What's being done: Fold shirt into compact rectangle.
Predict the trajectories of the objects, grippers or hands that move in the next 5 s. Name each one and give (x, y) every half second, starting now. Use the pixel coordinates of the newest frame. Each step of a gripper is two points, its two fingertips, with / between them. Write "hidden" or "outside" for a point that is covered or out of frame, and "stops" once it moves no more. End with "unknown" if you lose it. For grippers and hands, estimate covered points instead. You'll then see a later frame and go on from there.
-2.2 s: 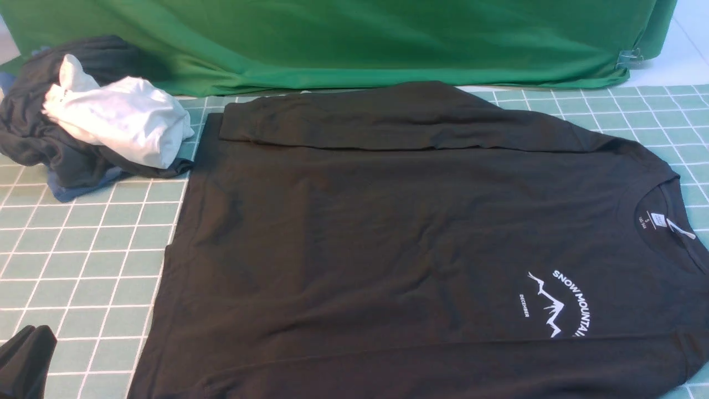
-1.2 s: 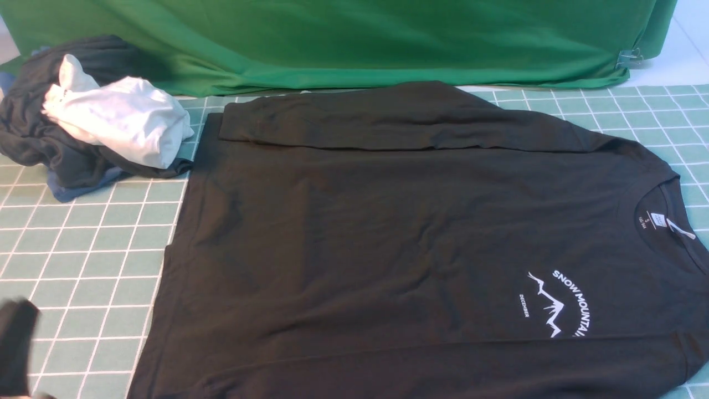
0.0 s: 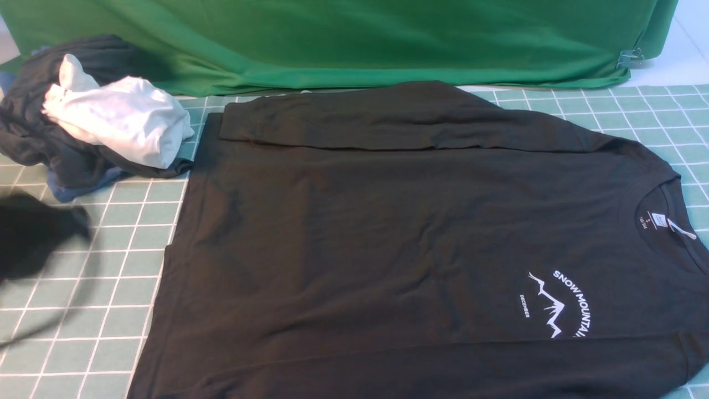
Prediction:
robot's left gripper: (65, 214)/(67, 214) (159, 381)/(159, 381) (164, 383)/(176, 386) (155, 383)/(200, 394) (154, 398)/outside outside (164, 337)/(164, 338) (158, 177)/(158, 177) (189, 188)/(190, 188) (202, 189)/(205, 190) (165, 165)/(206, 174)

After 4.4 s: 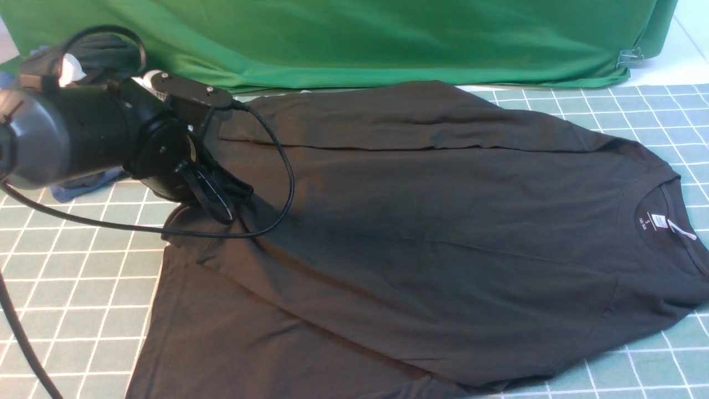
black long-sleeve shirt: (399, 244) (399, 244) (399, 244) (399, 244) (399, 244) (399, 245) (397, 248) (397, 257) stops
robot's left gripper: (201, 192)/(202, 192) (177, 175)/(213, 185) (188, 103)/(217, 96) (220, 121)/(244, 117) (224, 125)/(240, 123) (225, 111)/(226, 111) (201, 73)/(202, 73) (187, 222)/(188, 222) (180, 321)/(189, 319) outside/(184, 397) outside

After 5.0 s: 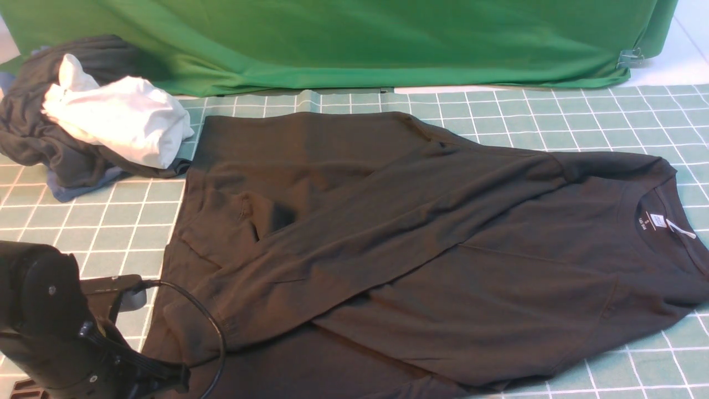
black long-sleeve shirt: (395, 259) (392, 265) (390, 269) (390, 269) (395, 270) (412, 256) (421, 231) (422, 219) (423, 208) stops
robot's left gripper: outside outside outside outside outside (86, 246)/(87, 246) (169, 122)/(170, 122) (185, 100)/(186, 100) (185, 102)/(190, 102) (202, 100)/(218, 98) (358, 189)/(359, 189)
robot's right gripper: outside (689, 311)/(701, 307) (566, 392)/(582, 358) outside/(544, 355) (562, 387)/(562, 384) (607, 348)/(608, 345) (603, 191)/(604, 188) (526, 142)/(527, 140) (504, 141)/(510, 133) (505, 107)/(520, 93) (528, 107)/(529, 106)

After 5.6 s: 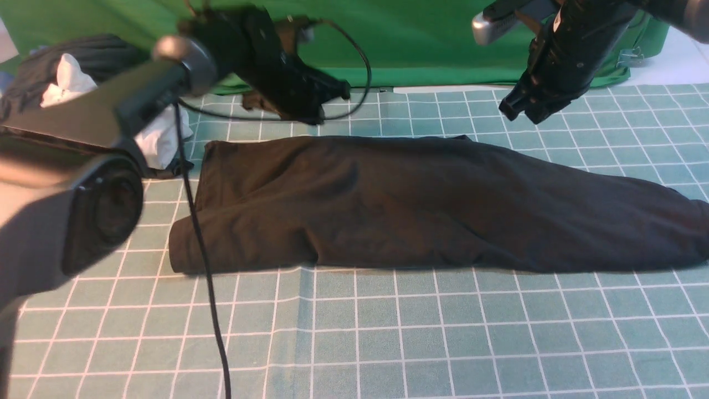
robot's left gripper: (323, 117)/(323, 117) (275, 103)/(275, 103) (173, 236)/(176, 236) (158, 229)/(207, 228) (193, 262)/(197, 262) (160, 272)/(163, 273) (82, 243)/(126, 252) (199, 193)/(200, 193) (243, 252)/(243, 252) stops
robot's right gripper: (536, 115)/(537, 114) (643, 117)/(644, 116) (681, 150)/(683, 149) (659, 144)/(661, 144) (657, 144)/(660, 143) (657, 146)/(661, 145) (655, 153)/(666, 150) (688, 163)/outside outside (695, 238)/(705, 239) outside

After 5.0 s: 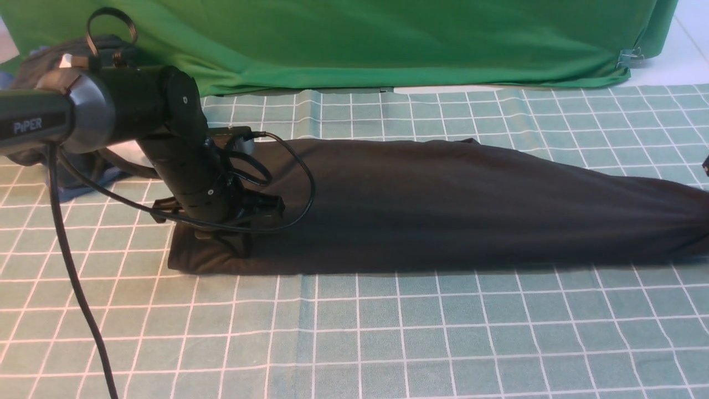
black long-sleeve shirt: (423, 209) (423, 211) (423, 211) (424, 205) (425, 199) (427, 194) (392, 204) (380, 210) stops
robot's left gripper: (242, 254)/(242, 254) (227, 199)/(227, 199) (208, 173)/(208, 173) (161, 164)/(162, 164) (153, 138)/(154, 138) (167, 133)/(168, 133) (165, 133)/(165, 133) (160, 138)/(161, 138) (110, 137)/(111, 137) (182, 164)/(183, 164) (262, 219)/(281, 216)
robot's right gripper: outside (706, 218)/outside (684, 234)/(700, 235) outside (682, 77)/(685, 77) (456, 74)/(458, 74) (321, 128)/(324, 128) (231, 248)/(253, 243) (260, 204)/(302, 192) (441, 78)/(445, 76) (560, 115)/(562, 114)

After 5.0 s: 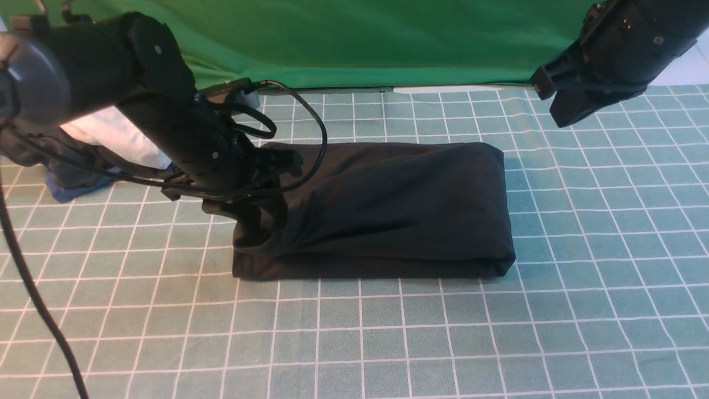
black long-sleeve shirt: (379, 211) (379, 211) (371, 209) (369, 211) (369, 211) (369, 211) (369, 211) (367, 211) (363, 211) stops
robot's left gripper: (262, 219)/(281, 216) (284, 234)/(290, 233) (261, 187)/(262, 187) (260, 194)/(261, 194) (246, 202)/(256, 202) (250, 223)/(279, 222) (260, 232)/(269, 232) (242, 196)/(243, 196) (232, 187)/(233, 187) (208, 176)/(229, 181) (199, 181)/(234, 187)
robot's right gripper: (560, 115)/(562, 114) (559, 115)/(561, 114) (559, 115)/(561, 114) (559, 115)/(561, 115) (554, 117)/(556, 117) (551, 119)/(553, 118) (550, 117)/(552, 116) (548, 116)/(552, 115) (547, 117)/(551, 115) (539, 120)/(545, 117) (520, 157)/(538, 145)

